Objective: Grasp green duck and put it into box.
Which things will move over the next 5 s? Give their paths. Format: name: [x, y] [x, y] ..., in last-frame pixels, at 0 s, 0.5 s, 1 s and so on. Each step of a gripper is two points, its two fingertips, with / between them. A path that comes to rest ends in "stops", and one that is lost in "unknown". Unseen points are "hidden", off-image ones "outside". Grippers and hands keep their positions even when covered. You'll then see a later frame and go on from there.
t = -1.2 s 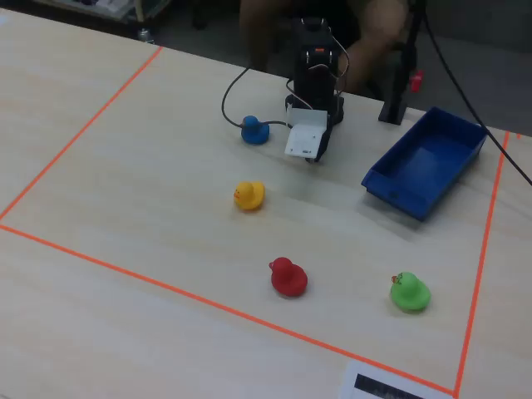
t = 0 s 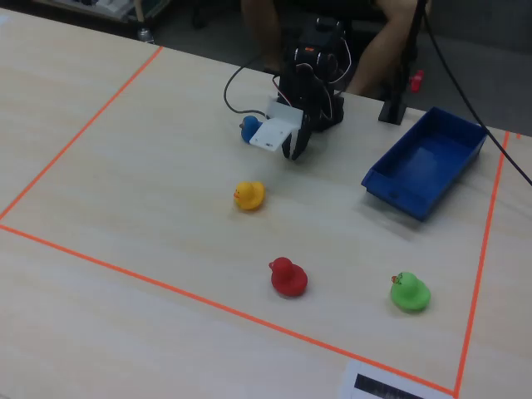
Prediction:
gripper: [289, 160]/[290, 160] [289, 160]/[289, 160] [290, 163]/[294, 164] [298, 150]/[339, 159] [341, 206]/[393, 213] [361, 236]/[412, 243] [388, 245]/[443, 249] [400, 260]/[458, 257] [398, 277]/[457, 272] [385, 289]/[441, 286] [381, 293]/[433, 291]

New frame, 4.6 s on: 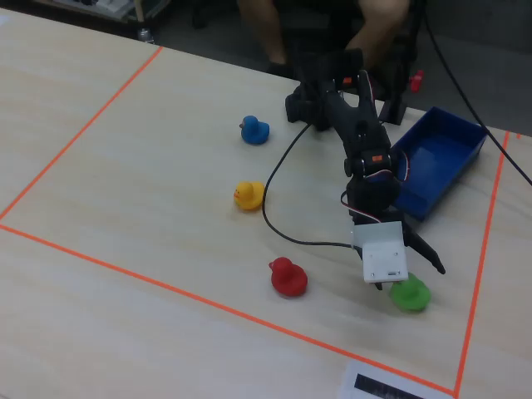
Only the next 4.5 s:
green rubber duck: [410, 293] [410, 293] [391, 267] [372, 242] [395, 201] [419, 159] [421, 156] [418, 172] [420, 176] [420, 176]
gripper: [383, 290]/[440, 287] [381, 295]/[427, 293] [383, 295]/[390, 295] [361, 245]/[367, 245] [392, 171]/[399, 170] [410, 147]/[416, 146] [422, 146]/[429, 145] [408, 162]/[422, 160] [353, 152]/[353, 152] [302, 129]/[302, 129]

